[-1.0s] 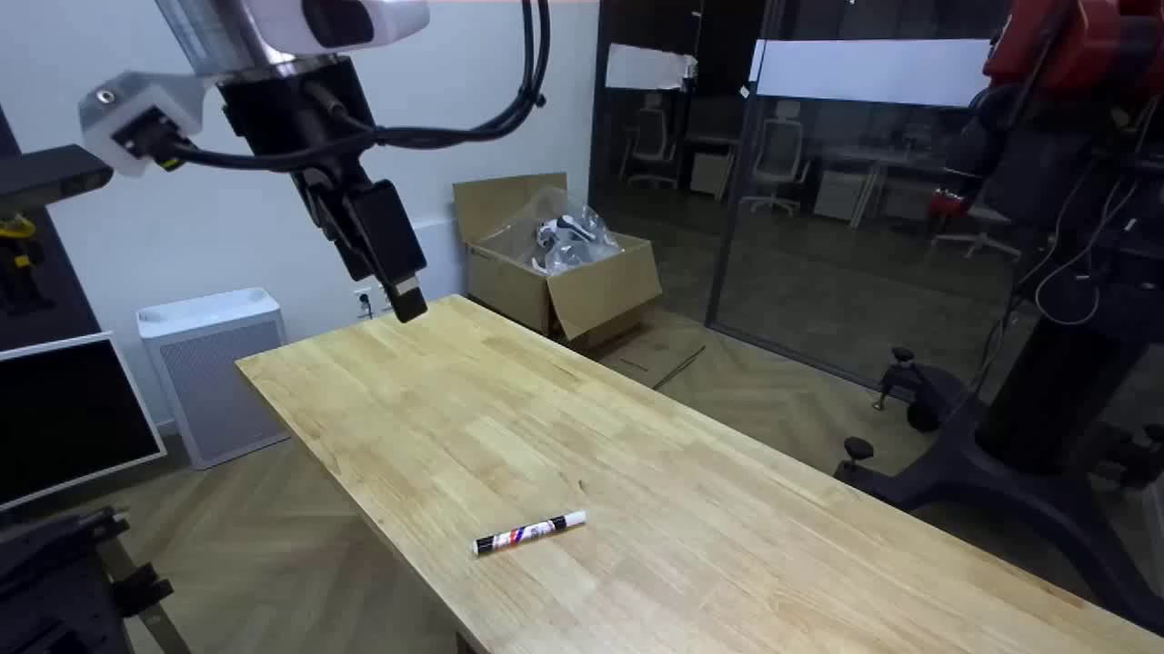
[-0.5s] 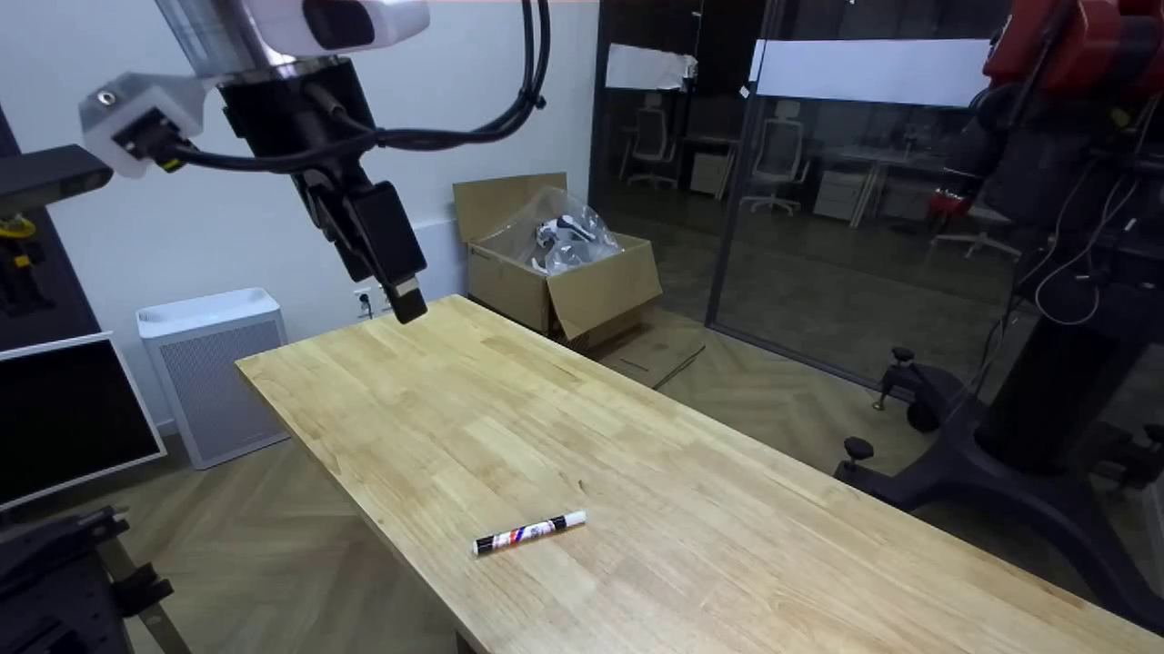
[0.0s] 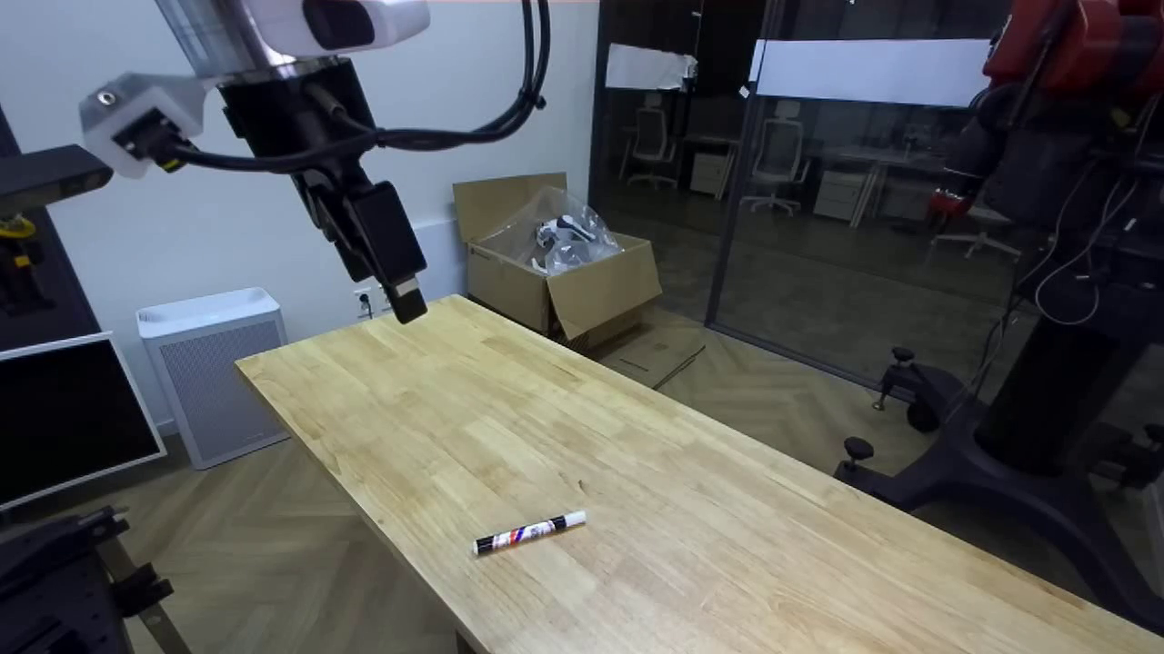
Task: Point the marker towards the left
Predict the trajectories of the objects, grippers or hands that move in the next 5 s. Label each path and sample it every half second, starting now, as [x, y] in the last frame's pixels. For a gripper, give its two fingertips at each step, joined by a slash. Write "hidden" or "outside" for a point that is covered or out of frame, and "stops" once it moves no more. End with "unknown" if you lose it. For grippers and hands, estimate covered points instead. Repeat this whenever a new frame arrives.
gripper: [414, 311]/[369, 274] [458, 334]/[415, 293] [523, 401]/[482, 360] [529, 431]/[506, 383] [508, 484]/[491, 433] [510, 493]/[494, 440] [521, 538]/[503, 483] [533, 559]/[511, 506] [536, 562]/[519, 526] [535, 541]/[530, 531] [549, 529]/[542, 521]

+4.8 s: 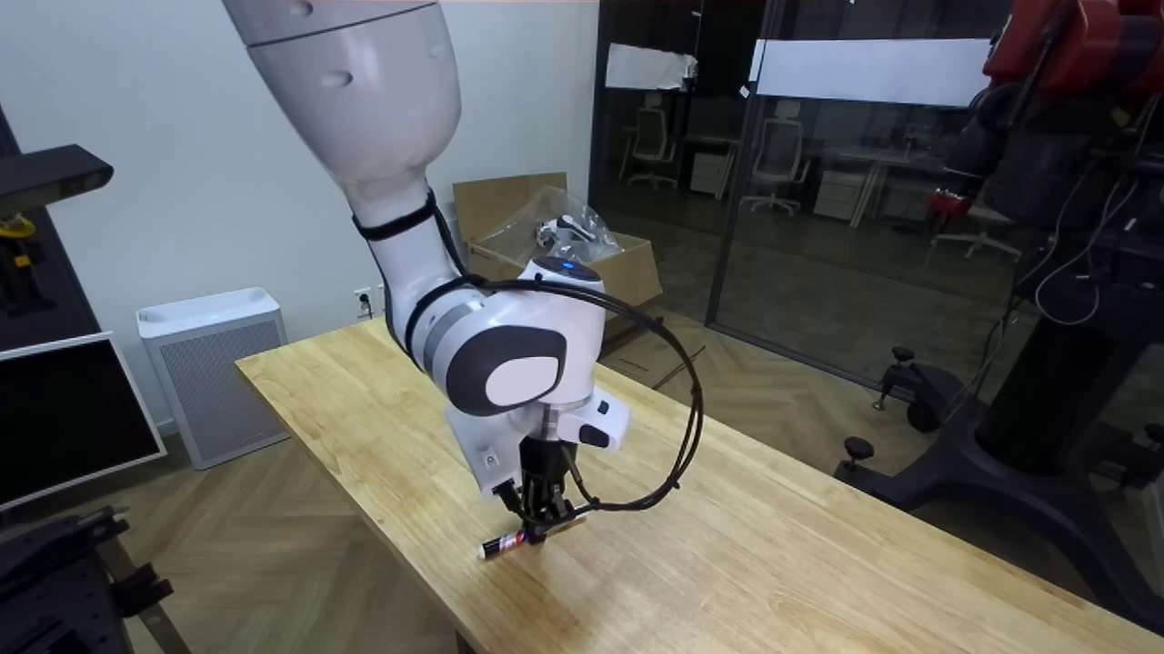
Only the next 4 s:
black and white marker: [535, 532] [565, 503] [575, 487] [599, 495] [617, 509] [604, 510] [595, 512] stops
gripper: [538, 538]/[532, 529] [575, 506]/[566, 500] [586, 487]/[574, 484] [605, 494]/[592, 496] [624, 504]/[614, 509] [609, 502]/[598, 506] [608, 505]/[590, 510] [624, 501]/[573, 510] unknown

